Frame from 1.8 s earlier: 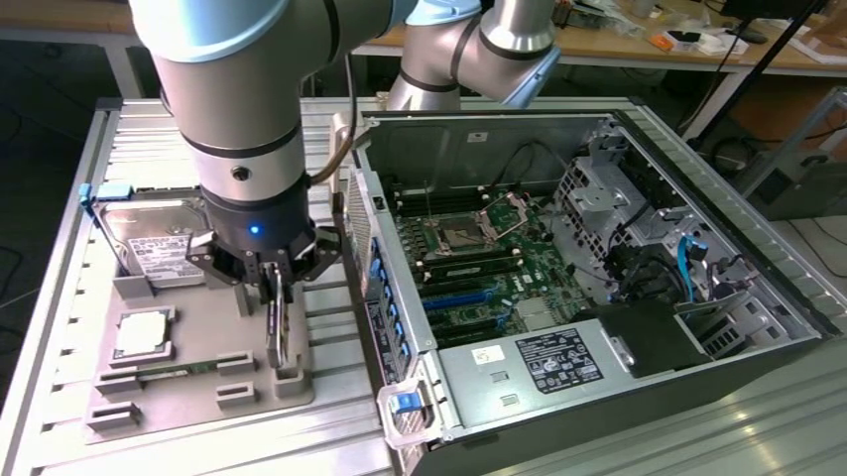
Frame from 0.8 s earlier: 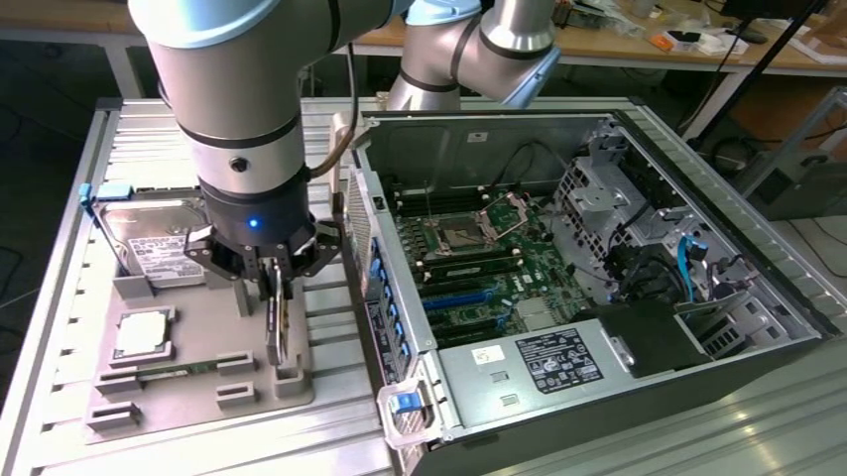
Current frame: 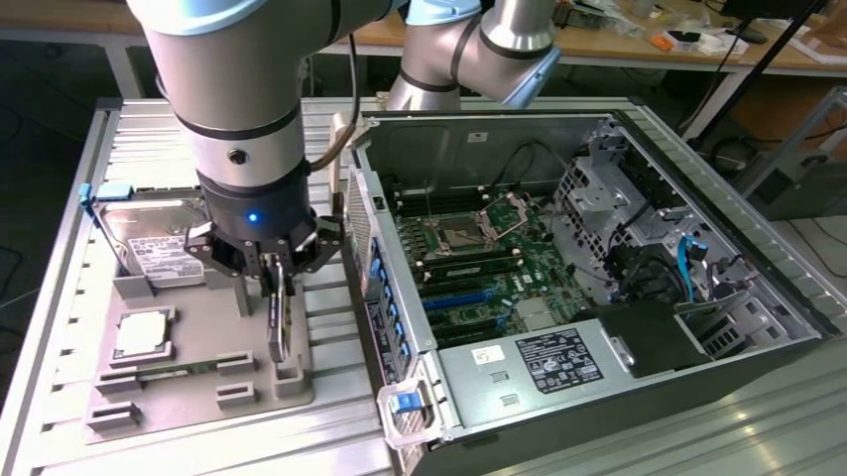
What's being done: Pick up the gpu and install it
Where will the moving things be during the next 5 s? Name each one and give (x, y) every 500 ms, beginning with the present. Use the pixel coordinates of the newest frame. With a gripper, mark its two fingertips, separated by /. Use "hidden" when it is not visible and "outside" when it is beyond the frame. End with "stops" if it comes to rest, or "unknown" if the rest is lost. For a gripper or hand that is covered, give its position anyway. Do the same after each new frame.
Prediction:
gripper: (289, 287)/(272, 288) (289, 281)/(271, 282) (288, 276)/(270, 277) stops

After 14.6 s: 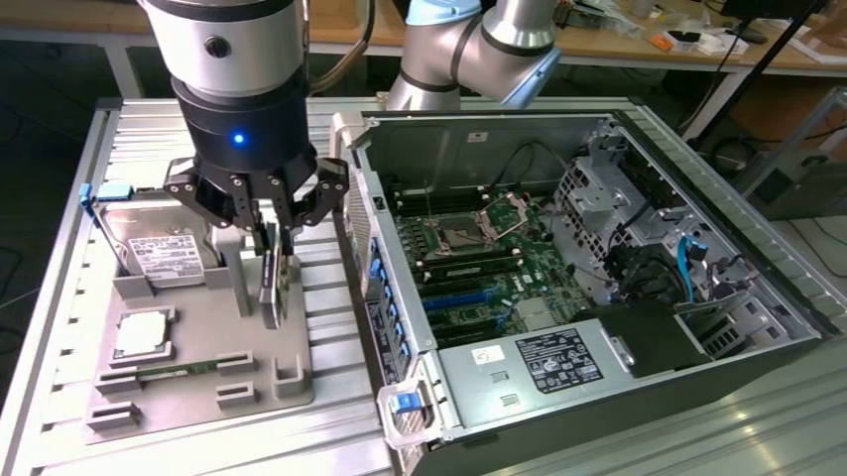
graphics card: (274, 276) (273, 276) (273, 274) (273, 272) (273, 271) (273, 269) (273, 268) (273, 267) (272, 264) stops
gripper: (286, 246)/(266, 247) (285, 245)/(266, 245) (285, 243)/(266, 244) (285, 240)/(265, 241) (285, 237)/(265, 238) (285, 237)/(265, 238) (285, 237)/(265, 238) (285, 236)/(264, 237) (284, 232)/(264, 232) (284, 228)/(263, 229) (284, 225)/(263, 225)

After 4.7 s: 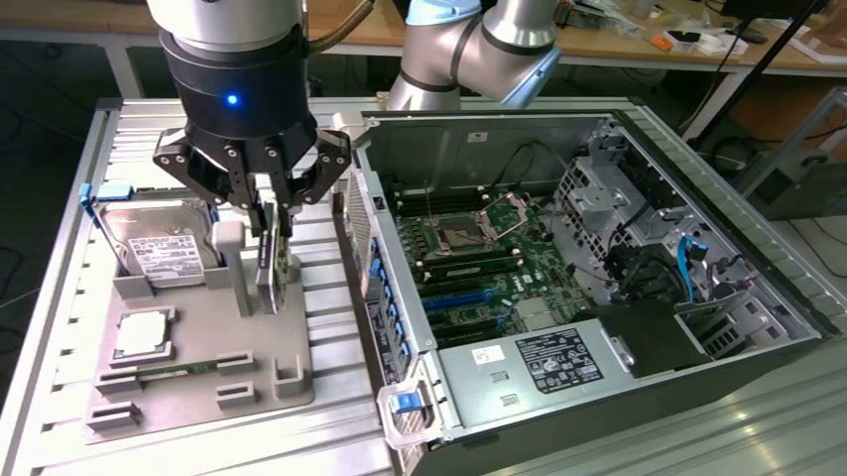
graphics card: (271, 259) (271, 256) (271, 253) (271, 249) (271, 246) (270, 243) (270, 241) stops
gripper: (284, 227)/(263, 227) (284, 223)/(263, 224) (283, 219)/(262, 220) (283, 216)/(262, 216) (282, 212)/(261, 212) (282, 209)/(261, 209) (282, 206)/(260, 207) stops

